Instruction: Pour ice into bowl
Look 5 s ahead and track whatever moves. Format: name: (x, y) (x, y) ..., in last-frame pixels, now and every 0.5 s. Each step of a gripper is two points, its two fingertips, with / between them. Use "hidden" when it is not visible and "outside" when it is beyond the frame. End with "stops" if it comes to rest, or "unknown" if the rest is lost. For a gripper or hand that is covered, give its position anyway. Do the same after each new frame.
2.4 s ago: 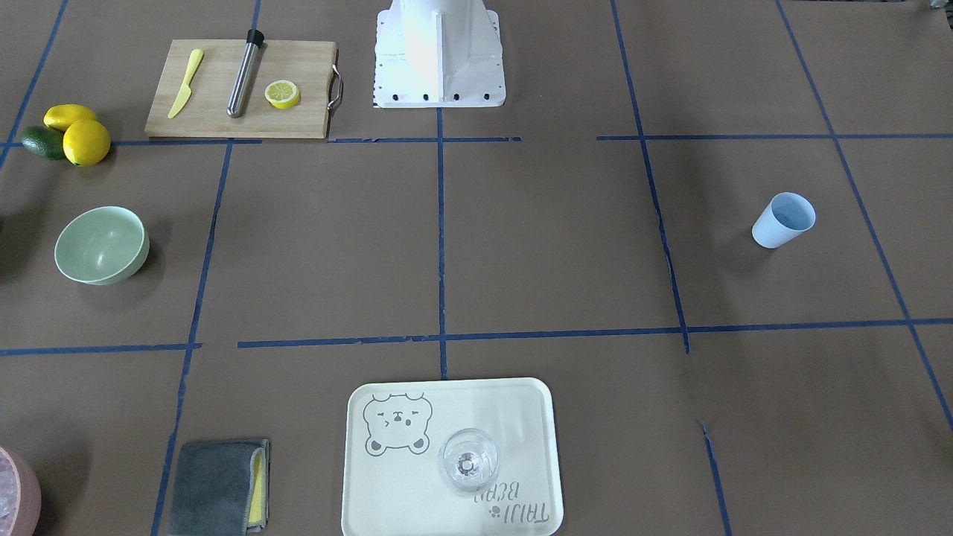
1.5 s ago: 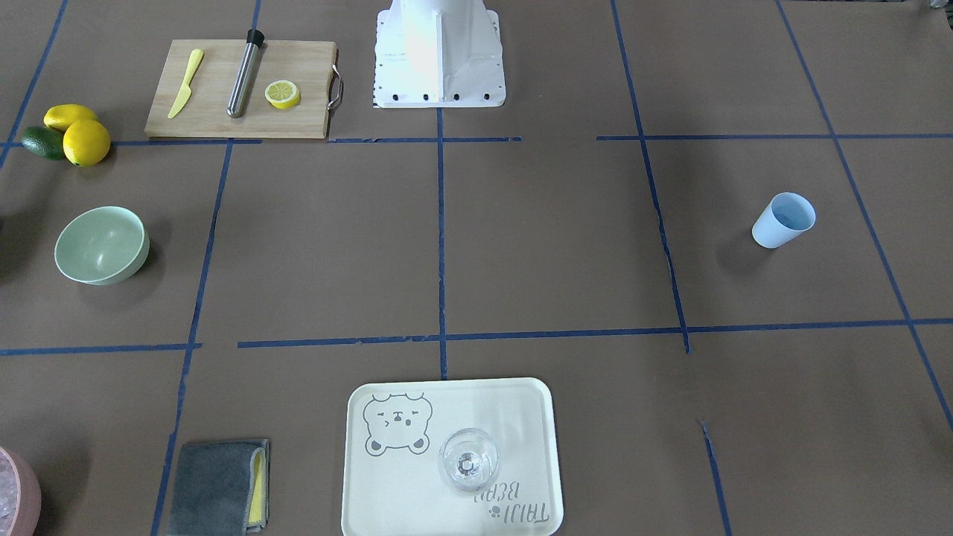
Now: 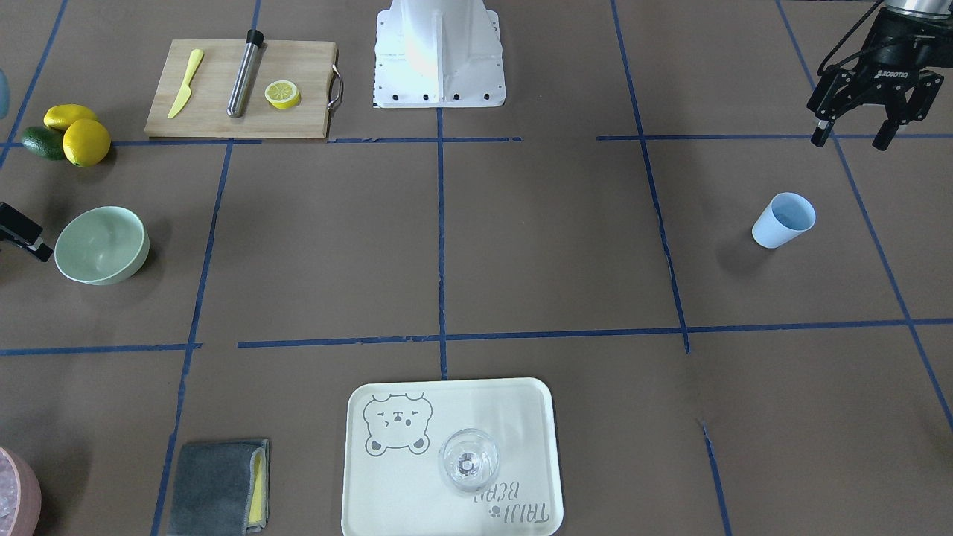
green bowl: (101, 246) (101, 246) (101, 246) (133, 236) (173, 223) (229, 211) (324, 199) (396, 188) (424, 182) (440, 178) (449, 179)
robot's left gripper: (880, 146)/(822, 143) (869, 139)/(815, 138) (842, 143)/(791, 143) (820, 146)/(772, 147) (786, 152)/(741, 155) (801, 167)/(755, 172) (792, 190)/(747, 195) (800, 199)/(756, 204) (796, 209)/(753, 214) (811, 216)/(767, 222) (813, 224)/(769, 231)
robot's right gripper: (46, 257)/outside (81, 249)/(35, 249) (91, 245)/(56, 245) (85, 243)/(83, 243) (112, 229)/(110, 229) (205, 212)/(203, 212) (308, 198)/(306, 198) (360, 192)/(358, 192) (393, 183)/(391, 183) (407, 181)/(405, 181) (410, 179)/(408, 179)

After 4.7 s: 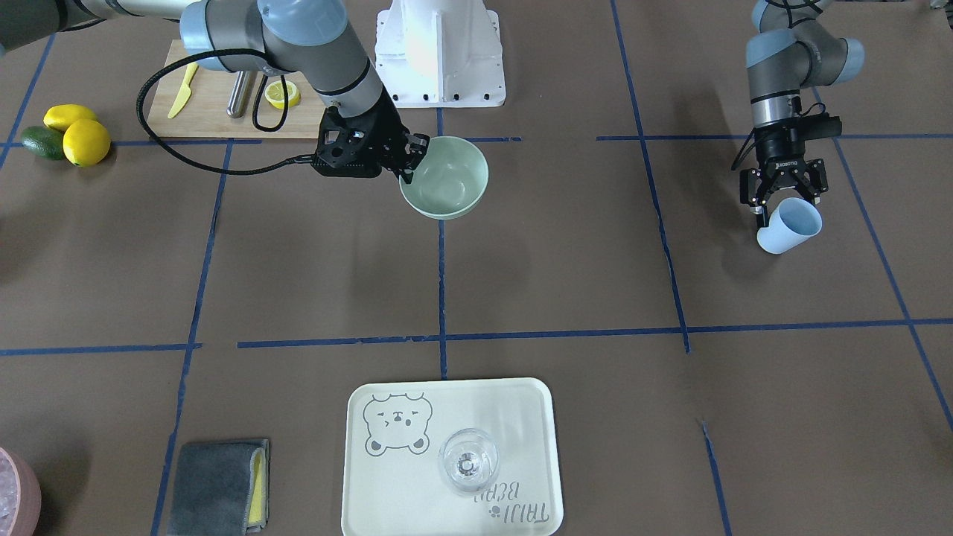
green bowl: (444, 177) (453, 180) (463, 183) (492, 196) (528, 212) (552, 224) stops
light blue cup: (789, 225) (791, 229) (792, 233) (797, 231) (804, 228) (793, 225) (740, 218) (687, 212) (633, 205) (623, 201) (631, 199)
ice cubes: hidden hidden (789, 237) (794, 234) (801, 231) (790, 227) (738, 220) (685, 212) (633, 205) hidden hidden
robot's left gripper: (810, 219)/(766, 226) (812, 230)/(767, 236) (814, 243)/(770, 249) (834, 248)/(791, 251) (841, 243)/(794, 243) (831, 241)/(784, 240) (795, 243)/(748, 242) (713, 230)/(667, 228) (650, 214)/(605, 216) (649, 211)/(610, 223) (648, 202)/(620, 221)
robot's right gripper: (409, 180)/(406, 180) (411, 180)/(409, 180) (430, 184)/(428, 184) (453, 187)/(450, 187) (501, 216)/(498, 216) (519, 222)/(515, 222) (506, 217)/(462, 216) (431, 216)/(380, 218) (400, 221)/(349, 223) stops

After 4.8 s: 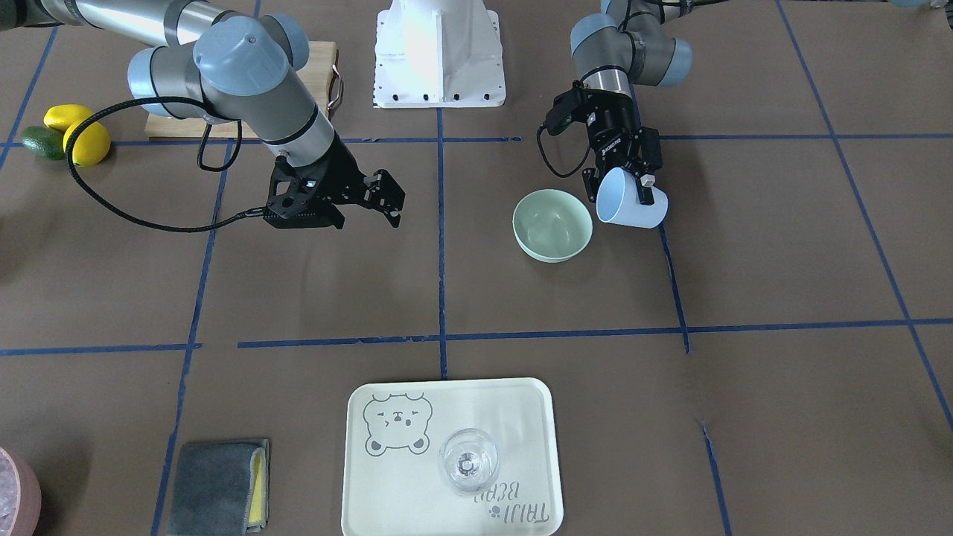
light blue cup: (630, 199) (634, 197) (638, 194) (636, 188) (632, 181) (628, 174) (616, 165) (605, 157) (653, 165) (701, 173) (748, 180)
ice cubes: hidden hidden (572, 223) (565, 226) (557, 229) (549, 233) stops
robot's left gripper: (649, 204)/(618, 221) (645, 199)/(629, 219) (640, 194)/(635, 216) (639, 192)/(639, 213) (638, 190)/(638, 211) (633, 175)/(630, 197) (609, 168)/(603, 184) (611, 167)/(588, 175) (655, 166)/(615, 168) (728, 178)/(680, 175) (766, 199)/(719, 195)
robot's right gripper: (396, 223)/(345, 225) (396, 223)/(345, 225) (396, 223)/(345, 225) (398, 223)/(347, 224) (398, 222)/(347, 224) (399, 222)/(348, 224) (400, 222)/(349, 224) (402, 221)/(351, 223) (410, 217)/(359, 219) (451, 210)/(402, 212) (503, 227)/(453, 225)

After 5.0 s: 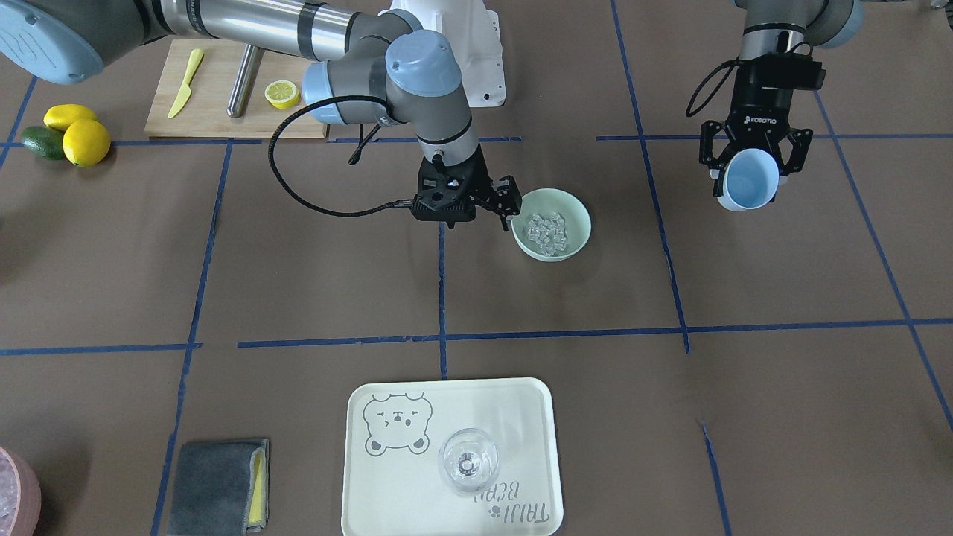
green bowl: (552, 225) (552, 225) (552, 225) (547, 225) (522, 224) (497, 223) (470, 222) (436, 222) (398, 221) (377, 216) (353, 211)
light blue cup: (748, 180) (765, 190) (783, 201) (797, 209) (800, 214) (803, 218) (803, 222) (792, 225) stops
ice cubes: (546, 234) (546, 234) (546, 234) (541, 233) (519, 232) (497, 230) (474, 229) (442, 228) (406, 227) (386, 222) (364, 217)
robot's left gripper: (765, 199)/(718, 194) (787, 215)/(743, 209) (800, 218)/(756, 212) (816, 228)/(777, 222) (835, 232)/(797, 228) (837, 235)/(802, 234) (818, 236)/(784, 236) (809, 239)/(776, 239) (816, 234)/(771, 234) (826, 226)/(779, 226) (828, 209)/(778, 206)
robot's right gripper: (502, 226)/(452, 225) (531, 226)/(481, 224) (535, 224)/(489, 222) (525, 225)/(510, 224) (528, 222)/(526, 222) (494, 226)/(492, 226) (422, 223)/(419, 222) (387, 224)/(385, 223) (364, 222)/(362, 222) (358, 221)/(356, 221) (326, 214)/(324, 214)

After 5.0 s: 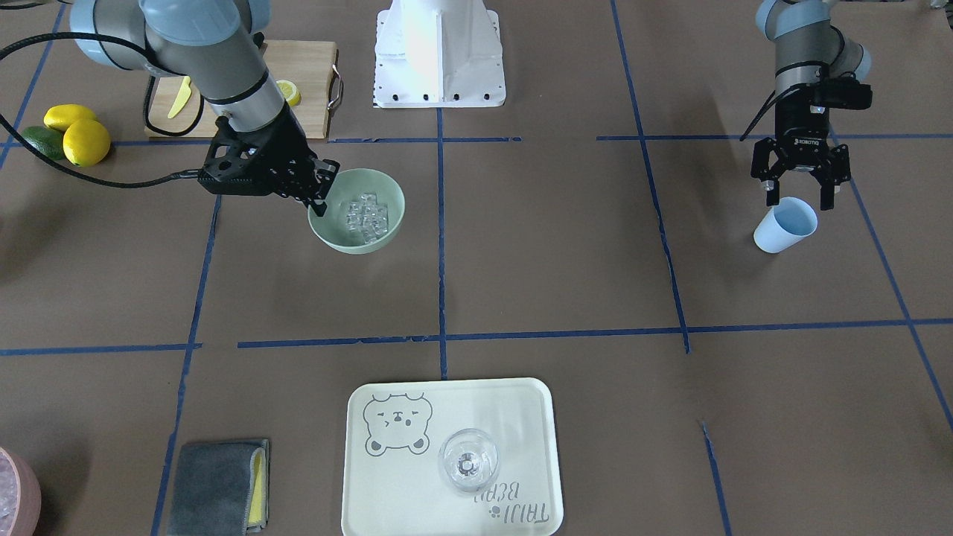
green bowl: (356, 211) (276, 209) (197, 207) (141, 215) (109, 234) (86, 247) stops
ice cubes: (366, 217) (289, 214) (212, 211) (158, 219) (127, 236) (104, 249) stops
robot's left gripper: (829, 209)/(778, 206) (843, 211)/(785, 206) (893, 227)/(824, 220) (946, 229)/(869, 221) outside/(893, 213) outside/(952, 216) outside outside outside outside outside
robot's right gripper: (328, 215)/(326, 215) (247, 205)/(245, 205) (152, 206)/(150, 206) (89, 226)/(87, 227) (60, 241)/(56, 241) (27, 245)/outside outside outside outside outside outside

